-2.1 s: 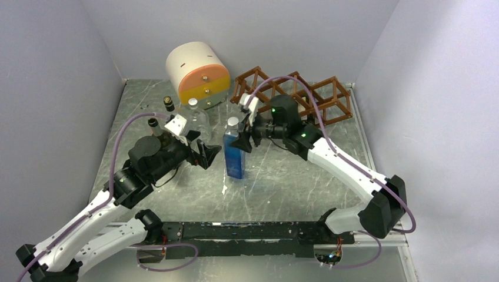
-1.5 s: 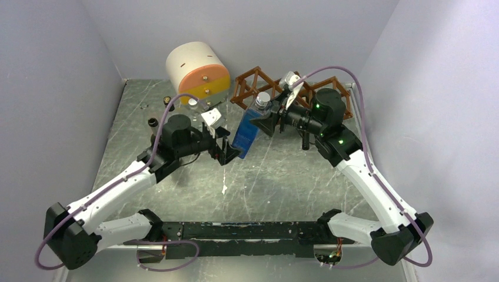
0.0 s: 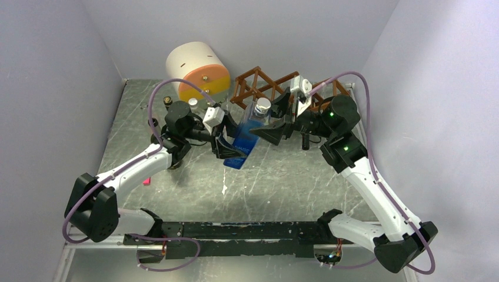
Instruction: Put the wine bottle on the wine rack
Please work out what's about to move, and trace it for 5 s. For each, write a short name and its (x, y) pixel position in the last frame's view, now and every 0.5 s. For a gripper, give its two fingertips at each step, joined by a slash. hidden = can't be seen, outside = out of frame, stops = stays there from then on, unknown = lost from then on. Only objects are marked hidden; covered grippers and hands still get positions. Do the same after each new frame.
blue square glass bottle: (246, 136) (252, 130) (255, 125) (249, 111) (252, 109) (260, 119) (258, 120) (259, 121) (258, 122) (260, 122) (263, 119)
robot's left gripper: (251, 140)/(247, 155) (252, 130)/(250, 148) (253, 119)/(252, 138) (237, 100)/(240, 118) (244, 97)/(246, 115) (257, 104)/(255, 120) (259, 106)/(257, 120) (260, 108)/(257, 122) (259, 110)/(256, 124) (259, 109)/(256, 123) (259, 98)/(259, 121)
robot's right gripper: (249, 129)/(253, 111) (255, 129)/(261, 109) (265, 135)/(274, 110) (279, 136)/(293, 107) (281, 87)/(300, 73) (266, 107)/(285, 99) (267, 131)/(284, 123) (266, 134)/(280, 127) (265, 135)/(281, 128) (269, 138)/(281, 132) (272, 134)/(286, 129)

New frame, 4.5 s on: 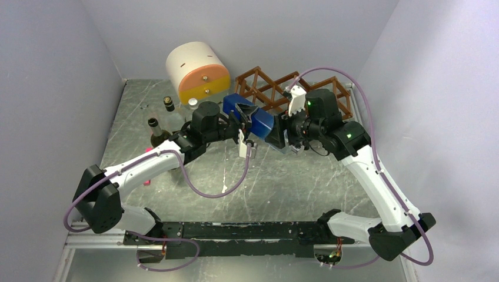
blue square glass bottle: (260, 122) (264, 119) (276, 121) (274, 133) (269, 134) (268, 129) (265, 128) (260, 126) (257, 123) (256, 113) (257, 105)
robot's left gripper: (259, 109)/(256, 123) (258, 97)/(259, 121) (230, 92)/(246, 117) (220, 110)/(240, 125) (218, 120)/(236, 133) (218, 121)/(236, 133) (216, 120)/(234, 131) (213, 122)/(232, 133) (210, 120)/(229, 131) (209, 121)/(228, 131) (206, 121)/(225, 131)
robot's right gripper: (268, 138)/(280, 132) (273, 133)/(287, 128) (282, 140)/(296, 136) (279, 153)/(293, 148) (272, 148)/(286, 146) (268, 145)/(281, 144) (264, 144)/(277, 144) (257, 142)/(271, 144) (252, 134)/(265, 138) (249, 125)/(262, 130) (250, 116)/(262, 122)

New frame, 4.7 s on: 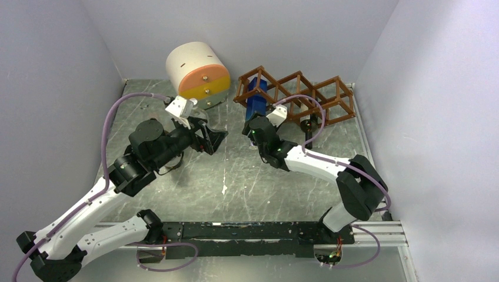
olive-green labelled wine bottle: (165, 148) (165, 148) (165, 148) (165, 148) (165, 148) (165, 148) (165, 148) (165, 148) (165, 148) (168, 150) (195, 150)
robot's left gripper: (208, 121)/(227, 131) (206, 121)/(225, 132) (206, 121)/(225, 132) (205, 121)/(225, 132) (205, 122)/(224, 132) (199, 120)/(221, 130) (184, 121)/(209, 126) (158, 111)/(186, 114) (116, 101)/(148, 103) (116, 103)/(148, 106) (128, 111)/(158, 113)
robot's right gripper: (248, 122)/(261, 127) (250, 114)/(262, 121) (251, 110)/(263, 117) (251, 106)/(264, 113) (252, 95)/(269, 104) (262, 91)/(279, 97) (264, 127)/(281, 126) (214, 137)/(228, 130) (156, 135)/(171, 123) (150, 127)/(155, 123) (177, 134)/(182, 129)

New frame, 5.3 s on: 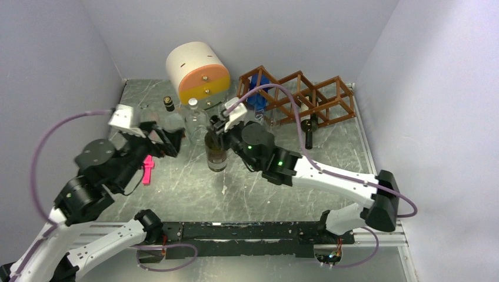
olive-green labelled wine bottle: (216, 148) (230, 145) (238, 145) (241, 144) (244, 143) (245, 141) (248, 141) (249, 133) (251, 134) stops
robot's left gripper: (158, 121)/(185, 127) (204, 140)/(222, 154) (224, 140)/(239, 157) (240, 141)/(250, 162) (246, 143)/(252, 163) (240, 131)/(247, 151) (242, 121)/(245, 139) (247, 112)/(246, 125) (251, 116)/(248, 127) (251, 117)/(247, 129) (250, 113)/(248, 129)
robot's right gripper: (209, 126)/(215, 121) (230, 120)/(237, 117) (236, 116)/(243, 113) (239, 117)/(246, 114) (241, 124)/(253, 116) (254, 127)/(274, 116) (263, 143)/(284, 135) (263, 163)/(279, 155) (260, 165)/(273, 157) (262, 167)/(270, 162) (264, 165)/(271, 161)

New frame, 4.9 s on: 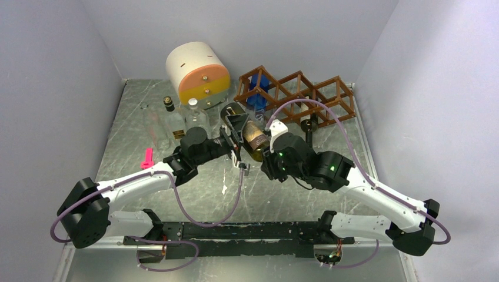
olive-green labelled wine bottle: (250, 134) (275, 110) (291, 122) (293, 132) (296, 128) (294, 119) (293, 107) stops
robot's left gripper: (250, 115)/(248, 130) (242, 103)/(247, 123) (225, 103)/(245, 122) (231, 105)/(252, 119) (229, 108)/(250, 121) (229, 111)/(249, 125) (225, 108)/(245, 124) (226, 110)/(246, 125) (226, 110)/(246, 125) (214, 105)/(237, 116) (158, 98)/(182, 94)
robot's right gripper: (263, 166)/(270, 162) (283, 147)/(291, 145) (292, 156)/(300, 155) (293, 164)/(301, 164) (293, 156)/(300, 156) (289, 143)/(296, 144) (288, 129)/(295, 130) (284, 122)/(297, 123) (286, 112)/(302, 114) (292, 104)/(309, 107) (289, 113)/(305, 115)

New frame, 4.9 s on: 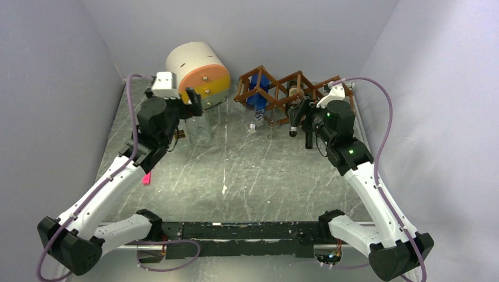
clear square bottle with black and gold cap: (176, 128) (176, 128) (177, 131) (197, 140) (224, 149) (227, 152) (228, 152) (228, 152) (228, 152) (228, 152) (233, 153)
robot's left gripper: (174, 95)/(200, 95) (155, 101)/(175, 96) (166, 106)/(173, 105) (190, 114)/(197, 116) (225, 127)/(231, 131) (227, 120)/(242, 136) (206, 106)/(227, 120) (182, 106)/(206, 115) (179, 107)/(203, 114) (184, 107)/(208, 115) (192, 108)/(215, 118)
robot's right gripper: (290, 110)/(306, 112) (285, 120)/(300, 122) (285, 122)/(299, 124) (284, 124)/(298, 125) (284, 125)/(298, 127) (286, 125)/(301, 126) (254, 139)/(267, 133) (222, 141)/(237, 133) (219, 133)/(228, 128) (219, 134)/(229, 129) (225, 132)/(231, 129)

